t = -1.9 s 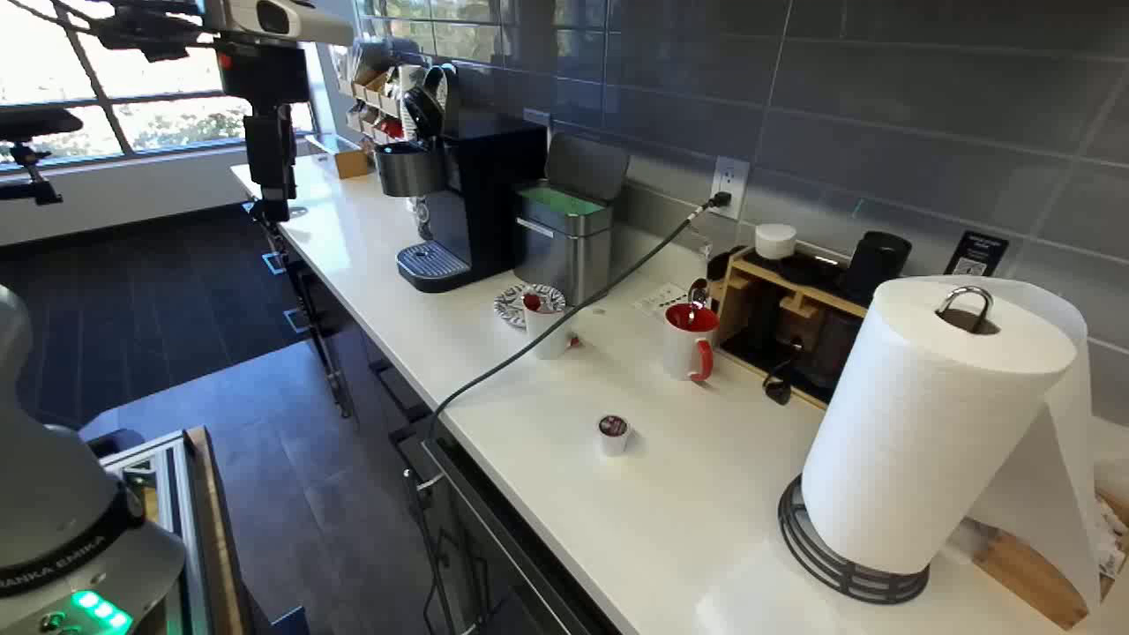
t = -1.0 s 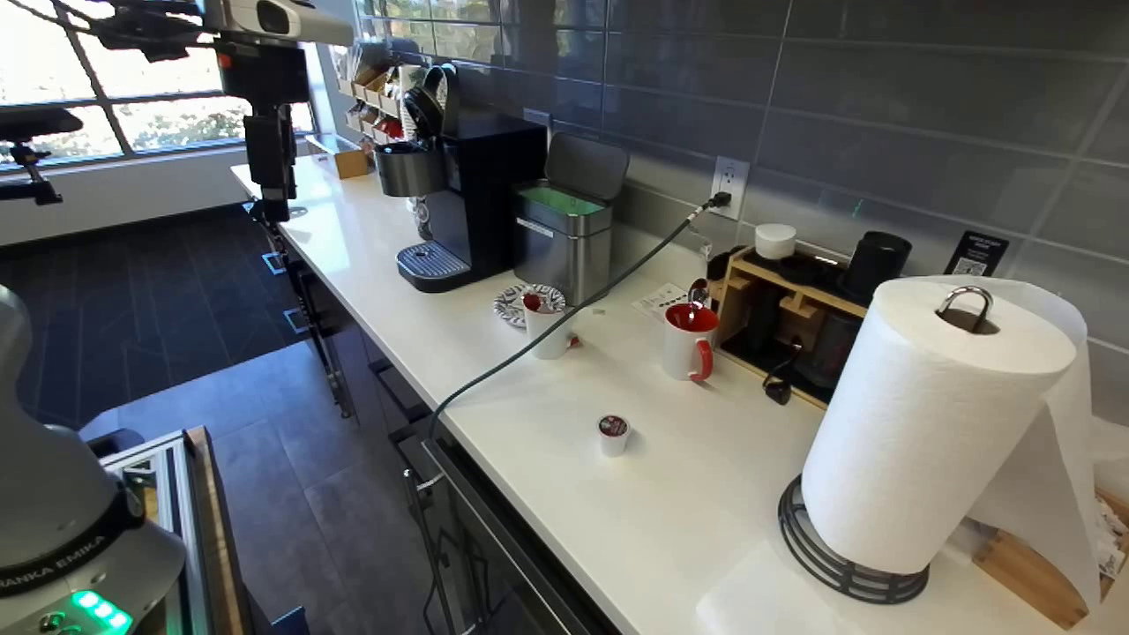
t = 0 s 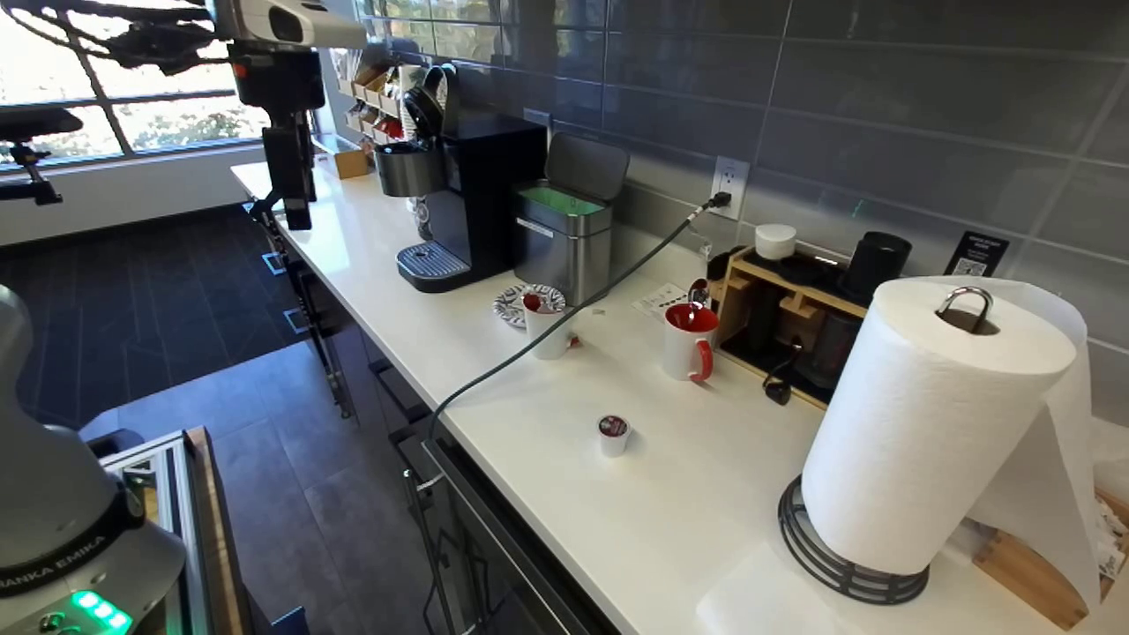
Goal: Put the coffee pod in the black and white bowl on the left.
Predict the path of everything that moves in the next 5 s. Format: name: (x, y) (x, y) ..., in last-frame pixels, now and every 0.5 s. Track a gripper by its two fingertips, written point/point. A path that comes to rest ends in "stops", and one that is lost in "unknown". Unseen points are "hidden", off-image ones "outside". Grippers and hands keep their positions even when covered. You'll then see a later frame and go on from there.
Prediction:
gripper: (304, 231)/(309, 205) (313, 290)/(306, 244) (301, 305)/(294, 251) (335, 311)/(330, 261) (476, 357)/(450, 310) (580, 333)/(535, 301) (629, 331)/(580, 303) (666, 353)/(621, 323) (641, 394)/(601, 356) (635, 403)/(598, 363) (626, 429)/(595, 385)

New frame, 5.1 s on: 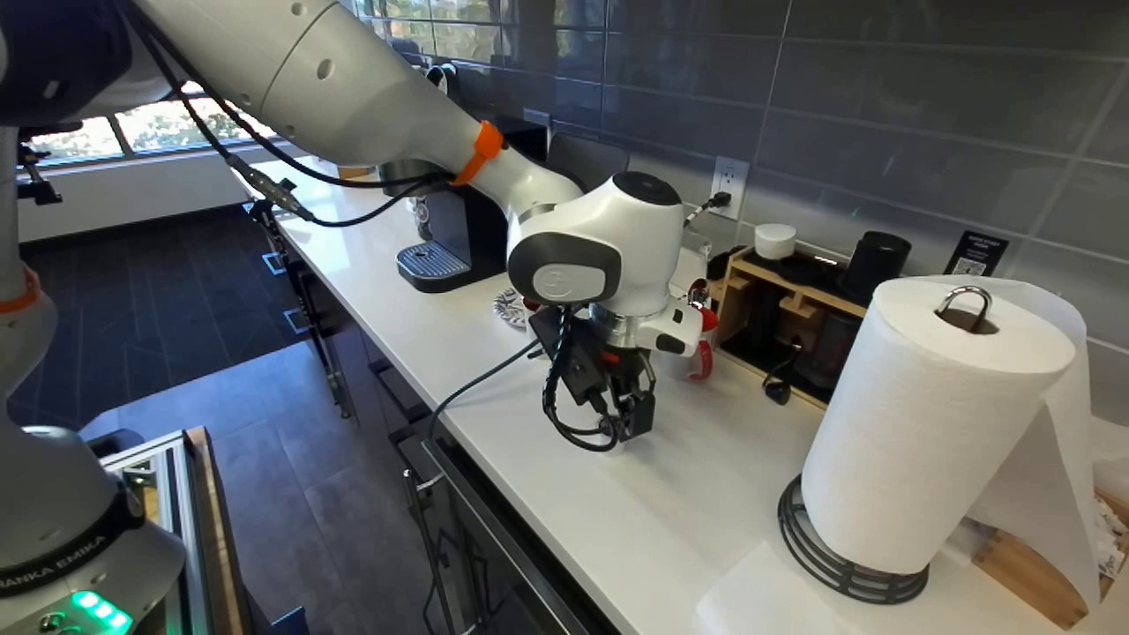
white coffee pod with dark lid: (612, 436) (612, 436) (612, 436) (612, 436) (613, 436) (614, 436) (616, 436) (616, 423) (607, 393) (554, 333) (541, 273)
gripper: (624, 437)/(595, 393) (625, 447)/(601, 404) (621, 448)/(599, 407) (616, 456)/(600, 424) (617, 445)/(605, 423) (622, 447)/(601, 408) (624, 451)/(604, 413) (624, 441)/(612, 419) (619, 394)/(601, 376) (557, 328)/(533, 321) (555, 257)/(527, 263)

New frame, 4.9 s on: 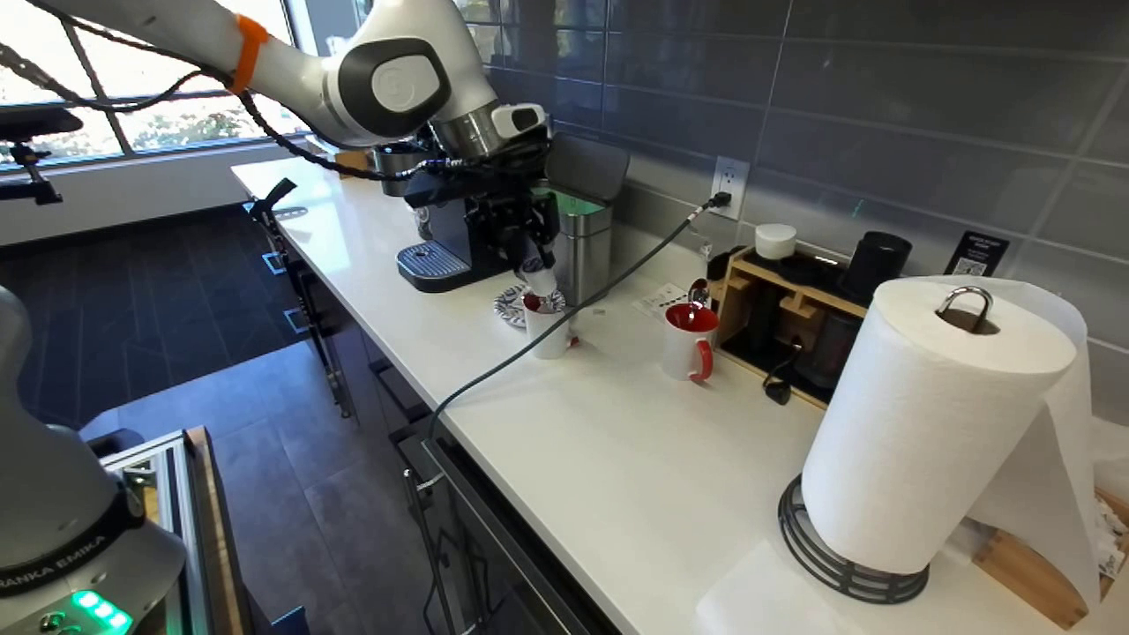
white coffee pod with dark lid: (538, 277) (562, 248) (568, 236) (551, 232) (536, 249) (532, 258) (522, 259) (490, 258) (482, 266) (495, 277) (512, 279)
gripper: (550, 266)/(522, 270) (586, 225)/(558, 236) (580, 225)/(553, 237) (563, 222)/(538, 232) (551, 242)/(527, 248) (550, 254)/(527, 257) (538, 257)/(515, 258) (505, 260)/(481, 254) (495, 271)/(473, 260) (505, 281)/(486, 268) (523, 278)/(503, 271)

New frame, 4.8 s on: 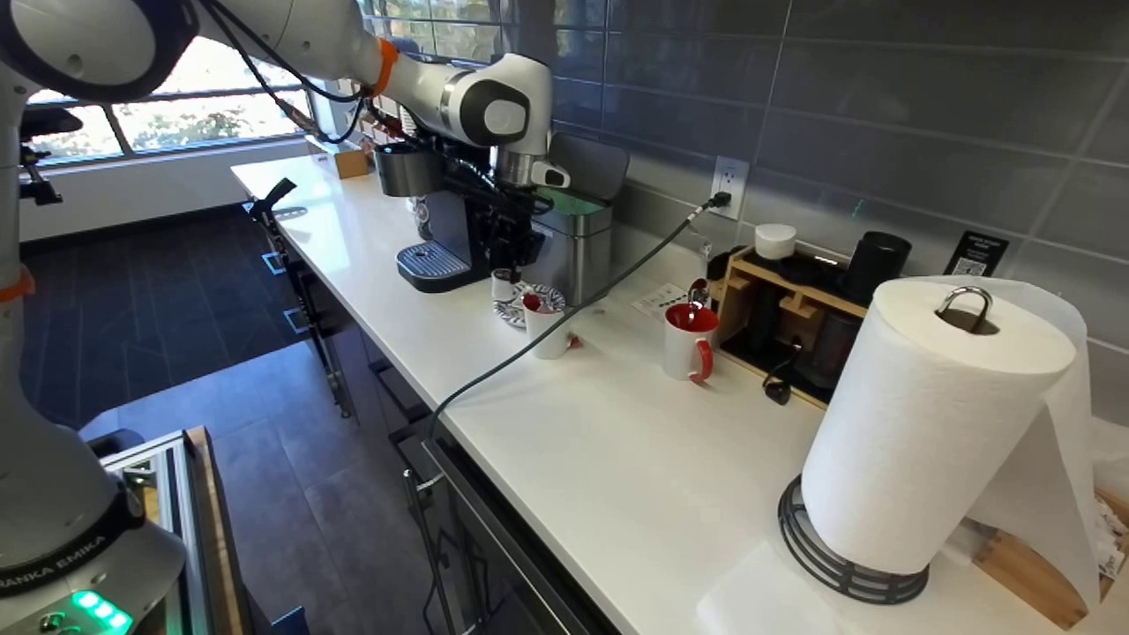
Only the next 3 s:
white coffee pod with dark lid: (503, 284) (525, 271) (531, 269) (528, 274) (520, 285) (518, 296) (520, 305)
gripper: (515, 283)/(495, 274) (538, 266)/(516, 263) (552, 262)/(530, 260) (539, 270)/(517, 264) (530, 283)/(509, 275) (530, 291)/(507, 281) (538, 284)/(502, 270)

